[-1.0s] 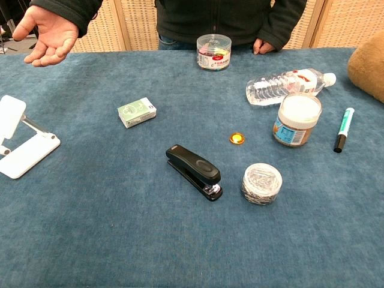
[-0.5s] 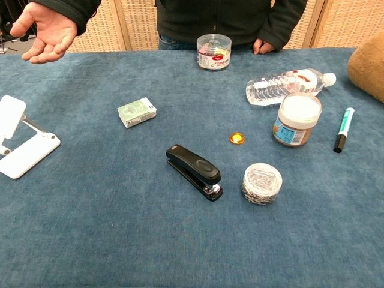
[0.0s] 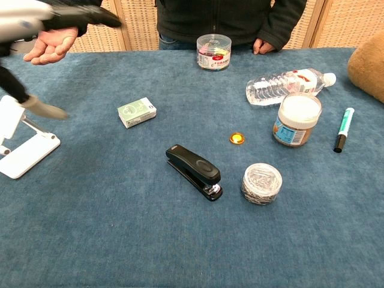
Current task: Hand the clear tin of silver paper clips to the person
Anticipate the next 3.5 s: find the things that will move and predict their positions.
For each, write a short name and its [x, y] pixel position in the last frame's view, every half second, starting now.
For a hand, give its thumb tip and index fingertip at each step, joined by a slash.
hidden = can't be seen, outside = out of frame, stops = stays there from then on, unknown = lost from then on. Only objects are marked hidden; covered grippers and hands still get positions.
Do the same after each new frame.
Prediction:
clear tin of silver paper clips: [262, 184] [262, 184] [262, 184] [259, 183] [243, 149] [206, 68] [70, 21] [50, 22]
five-fingered robot hand: [66, 116]/[121, 25] [175, 161]/[247, 88] [220, 195]/[282, 135] [233, 203]/[276, 163] [229, 165]/[256, 136] [195, 89]/[222, 51] [64, 39]/[81, 10] [47, 40]/[57, 10]

